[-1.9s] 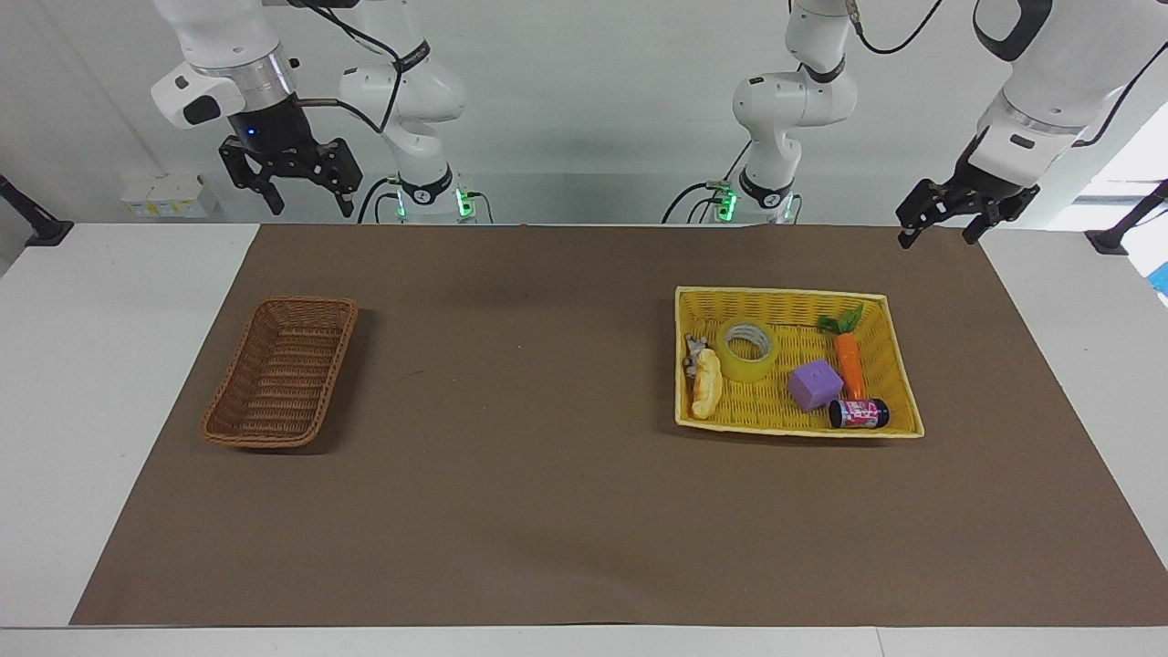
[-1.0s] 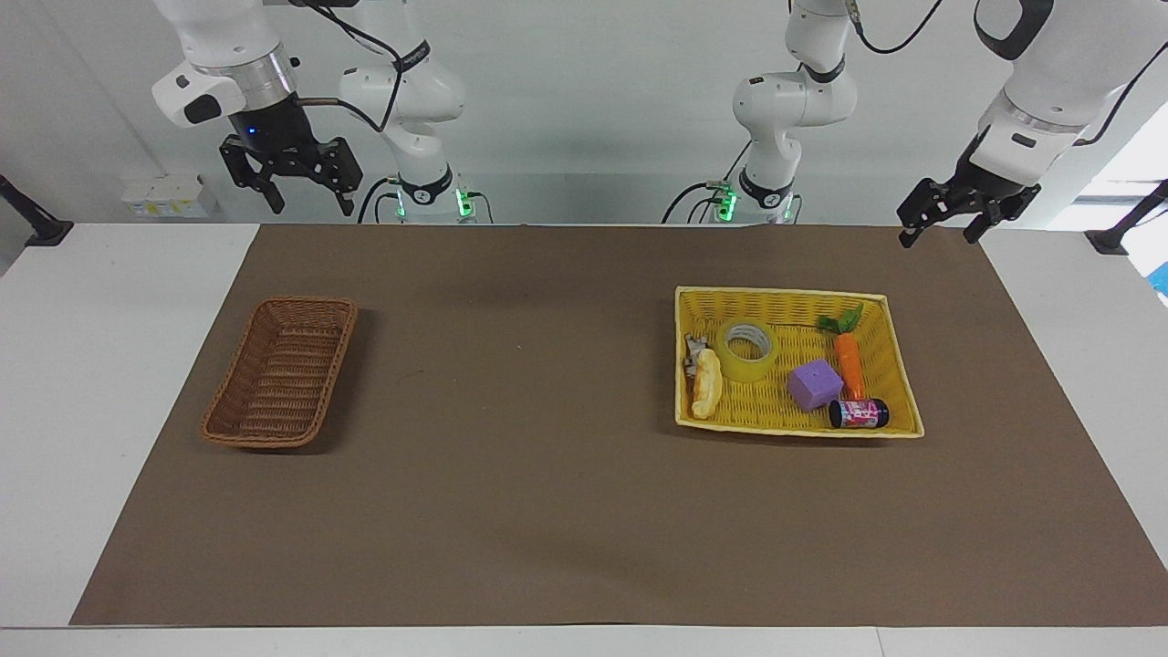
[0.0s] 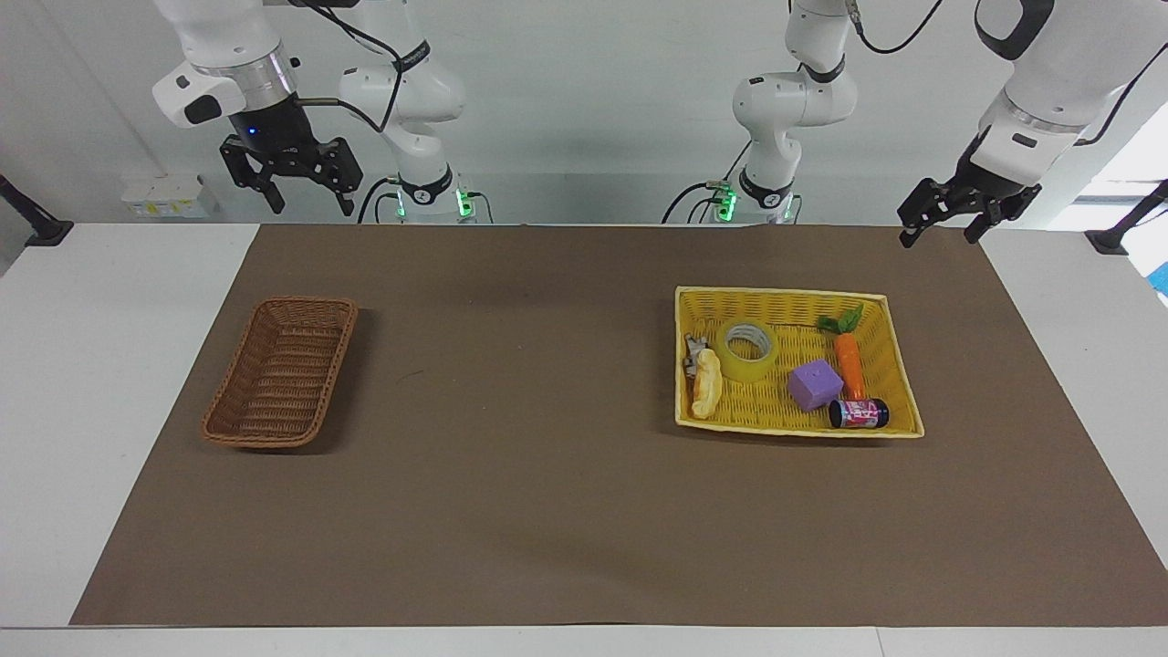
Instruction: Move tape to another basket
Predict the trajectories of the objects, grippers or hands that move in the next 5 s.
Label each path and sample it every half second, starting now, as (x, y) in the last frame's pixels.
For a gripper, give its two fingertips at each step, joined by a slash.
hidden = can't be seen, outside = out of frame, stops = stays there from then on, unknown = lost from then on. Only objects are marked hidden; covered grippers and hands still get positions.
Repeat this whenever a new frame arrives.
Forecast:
yellow tape roll: (745, 349) (745, 349) (745, 349) (745, 349) (745, 349) (745, 351) (745, 361) (750, 361) (756, 354) (719, 336) (634, 295)
robot's left gripper: (908, 243)/(969, 238) (908, 243)/(968, 238) (873, 271)/(931, 268) (800, 308)/(851, 299) (778, 333)/(822, 318) (756, 353)/(796, 339) (761, 352)/(771, 349) (769, 350)/(778, 346) (790, 343)/(801, 340) (752, 334)/(762, 332) (652, 292)/(664, 293)
robot's right gripper: (283, 209)/(347, 211) (282, 208)/(347, 211) (278, 208)/(343, 211) (278, 208)/(343, 211) (278, 208)/(343, 211) (278, 208)/(342, 211) (278, 208)/(342, 211) (278, 208)/(342, 211) (321, 209)/(382, 204) (432, 216)/(489, 204) (495, 241)/(545, 224)

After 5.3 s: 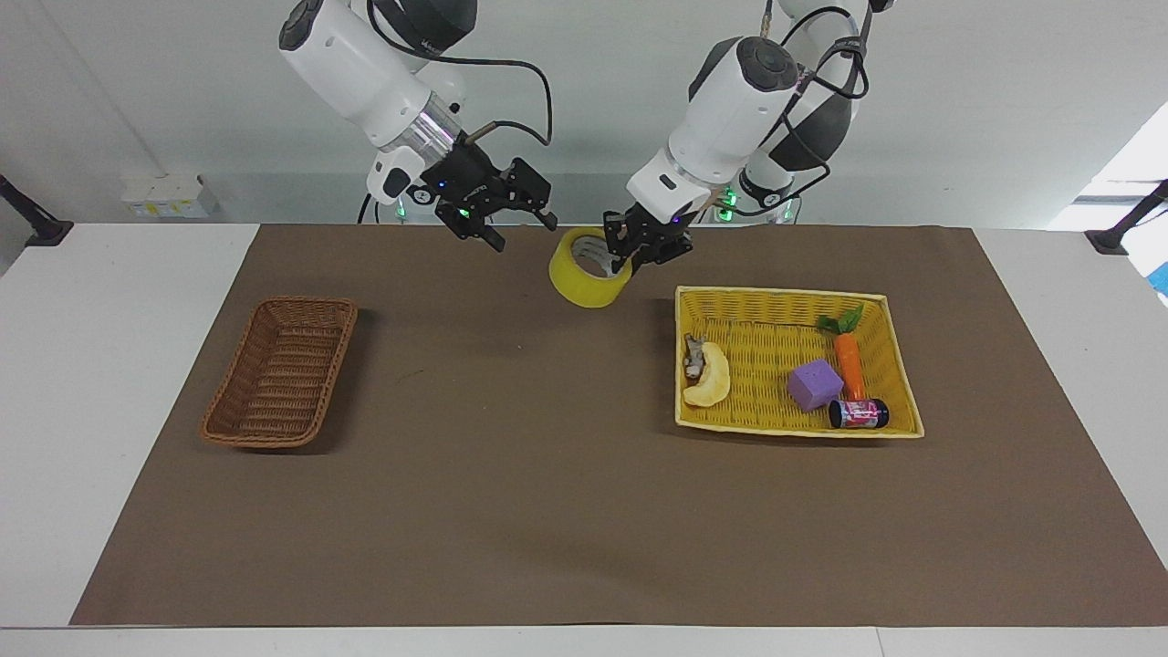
yellow tape roll: (589, 266) (552, 247) (538, 241) (536, 239) (535, 239) (533, 241) (492, 238) (405, 221) (305, 213) (262, 251) (270, 313)
robot's left gripper: (616, 270)/(628, 272) (579, 247)/(591, 250) (566, 241)/(579, 246) (561, 230)/(578, 236) (599, 180)/(651, 194) (701, 222)/(755, 231) (814, 250)/(871, 252) (875, 260)/(929, 257) (889, 253)/(947, 252) (892, 252)/(952, 252) (896, 239)/(958, 239)
robot's right gripper: (504, 246)/(553, 227) (503, 253)/(550, 230) (513, 250)/(544, 234) (525, 246)/(531, 243) (527, 247)/(527, 247) (525, 248)/(525, 248) (494, 250)/(494, 250) (396, 231)/(396, 231) (301, 221)/(301, 221) (263, 242)/(263, 242) (264, 334)/(264, 334)

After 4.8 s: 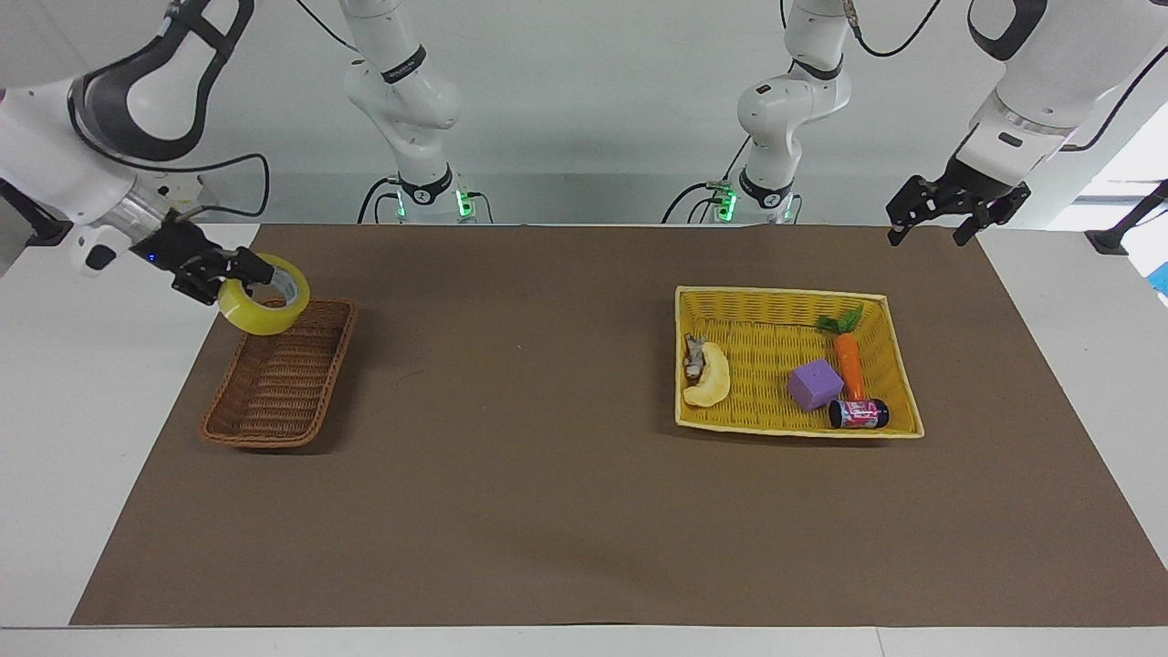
yellow tape roll: (263, 294) (279, 340) (284, 355) (286, 359) (278, 366) stops
robot's right gripper: (258, 305)/(258, 305) (273, 347)/(273, 347) (280, 362)/(280, 362) (279, 366)/(287, 364) (240, 376)/(280, 362) (220, 388)/(273, 379) (252, 368)/(310, 368) (311, 315)/(370, 322) (271, 246)/(333, 254) (272, 205)/(333, 214) (273, 208)/(335, 217)

